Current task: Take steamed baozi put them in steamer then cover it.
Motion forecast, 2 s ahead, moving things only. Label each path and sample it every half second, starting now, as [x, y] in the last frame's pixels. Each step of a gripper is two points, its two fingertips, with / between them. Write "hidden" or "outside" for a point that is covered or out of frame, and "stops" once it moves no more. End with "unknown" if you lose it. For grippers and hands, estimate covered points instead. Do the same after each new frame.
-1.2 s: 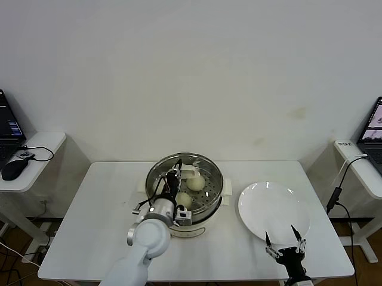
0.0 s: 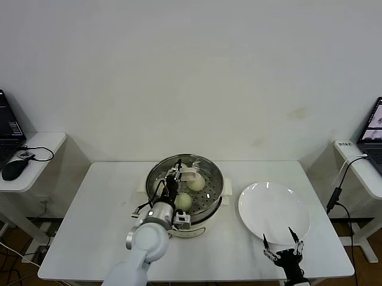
robot's left gripper: [180, 160]/[181, 166] [169, 160]/[176, 177] [134, 188]/[157, 203] [98, 230]/[126, 232] [86, 247]/[114, 245]
robot's right gripper: [289, 228]/[264, 234] [288, 230]/[264, 236] [286, 232]/[262, 238] [284, 235]/[260, 242] [278, 238]/[254, 245]

